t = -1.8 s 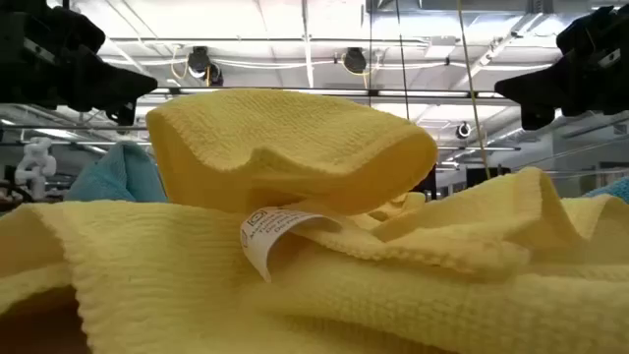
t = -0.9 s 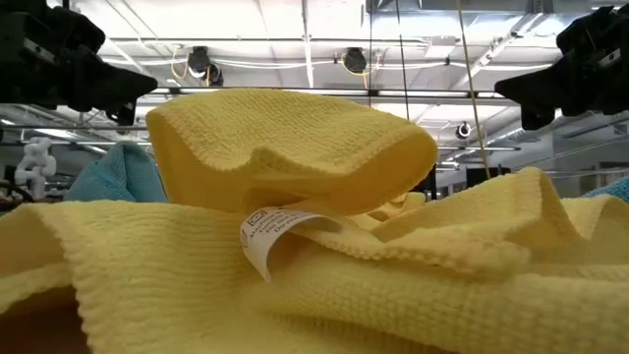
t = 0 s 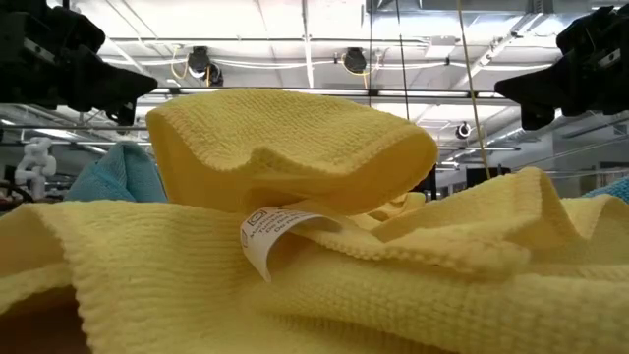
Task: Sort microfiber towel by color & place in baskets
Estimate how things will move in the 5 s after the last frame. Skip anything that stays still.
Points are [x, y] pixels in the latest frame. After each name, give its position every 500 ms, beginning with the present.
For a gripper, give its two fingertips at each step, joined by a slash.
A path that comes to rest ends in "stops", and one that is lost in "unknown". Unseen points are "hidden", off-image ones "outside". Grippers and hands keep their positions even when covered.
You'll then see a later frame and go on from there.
robot's left gripper: [153, 87]/[153, 87] [153, 87]/[153, 87] [153, 87]/[153, 87] [153, 87]/[153, 87] [153, 87]/[153, 87] [157, 36]/[157, 36] outside outside outside [222, 8]/[222, 8] [246, 71]/[244, 67]
robot's right gripper: [496, 88]/[496, 88] [496, 88]/[496, 88] [496, 88]/[496, 88] [496, 88]/[496, 88] [496, 88]/[496, 88] [496, 88]/[496, 88] [489, 90]/[489, 90] [489, 90]/[489, 90] [497, 37]/[497, 37] outside [402, 66]/[402, 66]

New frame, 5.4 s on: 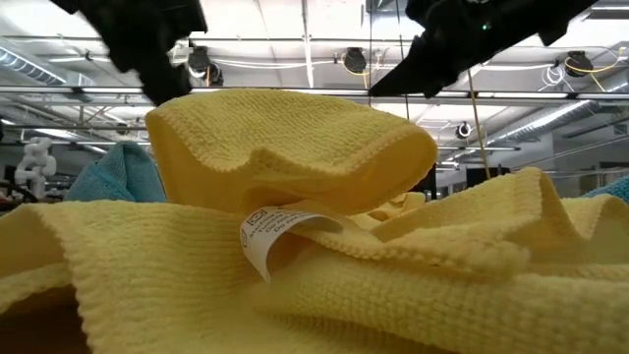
blue microfiber towel: [118, 187] [114, 193] [163, 159] [215, 122] [261, 86] [261, 58] [266, 52] [283, 51] [292, 54] [300, 59] [304, 57]
robot's left gripper: [190, 121]/[177, 101] [145, 214]/[120, 209] [159, 250]/[151, 252] [206, 193]/[204, 192] [261, 83]/[259, 80] [291, 22]/[290, 18] [302, 20]/[299, 2] outside [283, 45]/[276, 21] [302, 94]/[300, 91] [299, 73]/[299, 73]
robot's right gripper: [369, 92]/[369, 92] [355, 104]/[355, 104] [356, 95]/[356, 95] [337, 72]/[336, 75] [284, 64]/[295, 76] [265, 46]/[281, 64] [272, 55]/[275, 59] [296, 77]/[298, 79] [300, 68]/[301, 69] [302, 70]/[303, 73] [331, 74]/[329, 79]

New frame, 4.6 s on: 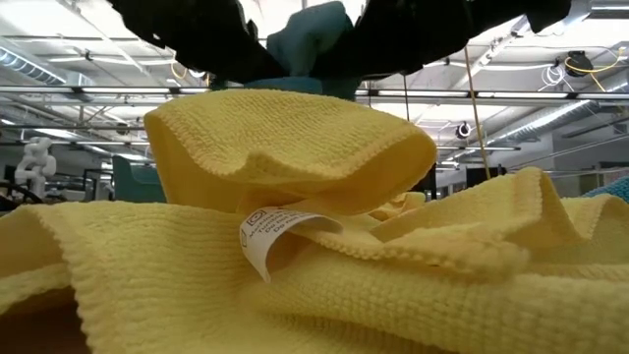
robot's left gripper: [300, 92]/[298, 92] [292, 53]/[292, 53] [231, 54]/[231, 54] [208, 122]/[208, 122] [196, 162]/[197, 163] [188, 183]/[189, 184] [179, 182]/[188, 188] [185, 141]/[197, 139] [226, 76]/[229, 55] [240, 74]/[241, 50] [252, 85]/[252, 60]
robot's right gripper: [304, 69]/[304, 73] [343, 76]/[340, 82] [353, 79]/[349, 85] [353, 80]/[349, 85] [353, 81]/[348, 85] [353, 81]/[348, 85] [355, 83]/[350, 87] [409, 111]/[396, 126] outside/[569, 105] outside outside

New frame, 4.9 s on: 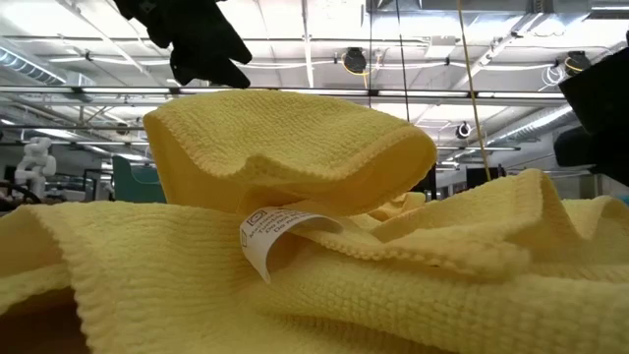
blue microfiber towel: hidden hidden [602, 197] [506, 109] [382, 48] [321, 37] [308, 50] [291, 57] [268, 59] [245, 68] [229, 98]
yellow towel with care label: [314, 246] [314, 246] [313, 246] [311, 245] [302, 246] [296, 247] [294, 249] [293, 253] [294, 258] stops
robot's left gripper: [250, 85]/[251, 61] [266, 80]/[265, 50] [268, 76]/[266, 44] [269, 75]/[268, 43] [300, 9]/outside outside [316, 13]/outside [310, 25]/[306, 8] [282, 30]/[280, 27] [253, 24]/[254, 25] [235, 97]/[235, 98]
robot's right gripper: outside outside outside [526, 122]/[524, 121] outside outside outside outside [344, 29]/[344, 30] [386, 76]/[388, 74] [359, 71]/[363, 69]

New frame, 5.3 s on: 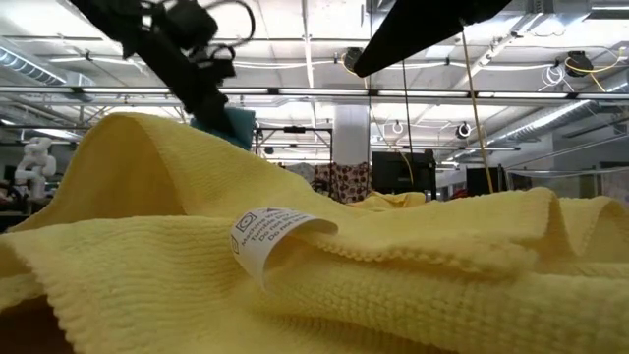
robot's left gripper: [232, 135]/[232, 136] [228, 183]/[232, 187] [222, 153]/[231, 159] [231, 161]/[233, 164] [225, 188]/[226, 189] [222, 120]/[224, 119] [229, 90]/[228, 86] [231, 91]/[230, 88] [237, 91]/[237, 88] [258, 101]/[258, 98] [278, 78]/[278, 75]
robot's right gripper: [357, 72]/[362, 69] [358, 74]/[362, 70] [358, 74]/[363, 71] [358, 74]/[363, 71] [359, 89]/[363, 82] [379, 106]/[381, 95] [446, 154]/[435, 134] [441, 185]/[423, 170] [452, 268]/[436, 258] [418, 255]/[417, 255] [384, 154]/[383, 154]

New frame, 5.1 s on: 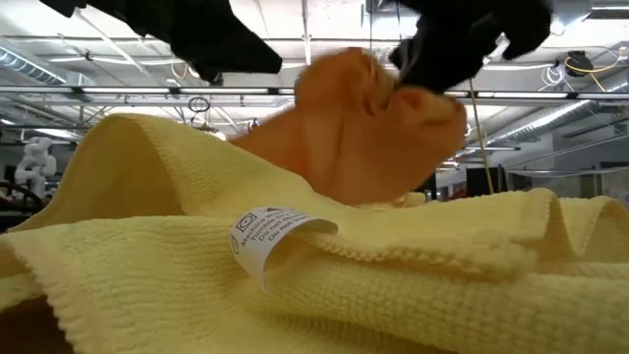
orange microfiber towel: [352, 138] [329, 31] [327, 14] [331, 7] [333, 4] [339, 3] [349, 3] hidden hidden hidden hidden
robot's left gripper: [281, 67]/[281, 62] [284, 37]/[283, 31] outside outside outside outside outside outside outside outside outside
robot's right gripper: [381, 113]/[380, 113] outside outside outside outside outside outside outside outside outside outside

